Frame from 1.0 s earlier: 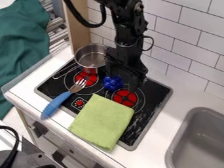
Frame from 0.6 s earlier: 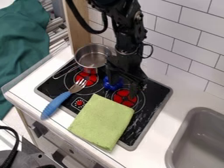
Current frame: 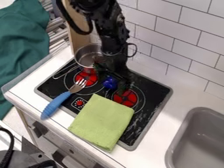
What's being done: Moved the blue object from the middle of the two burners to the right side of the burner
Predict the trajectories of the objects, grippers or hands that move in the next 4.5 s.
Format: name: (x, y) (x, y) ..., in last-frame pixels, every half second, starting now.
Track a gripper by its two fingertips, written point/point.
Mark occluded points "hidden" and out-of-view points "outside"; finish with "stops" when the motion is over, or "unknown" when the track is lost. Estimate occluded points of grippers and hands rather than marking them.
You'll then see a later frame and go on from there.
blue toy berry cluster: (112, 82) (112, 81) (112, 81) (112, 81) (109, 82) (119, 84) (138, 85) (153, 86) (154, 86) (155, 86)
black robot gripper: (100, 82)/(120, 94) (100, 77)/(120, 89) (105, 75)/(124, 85) (102, 78)/(121, 88) (99, 81)/(117, 91) (109, 83)/(126, 93) (128, 84)/(145, 94) (142, 85)/(159, 95) (137, 82)/(157, 94) (133, 72)/(154, 84)

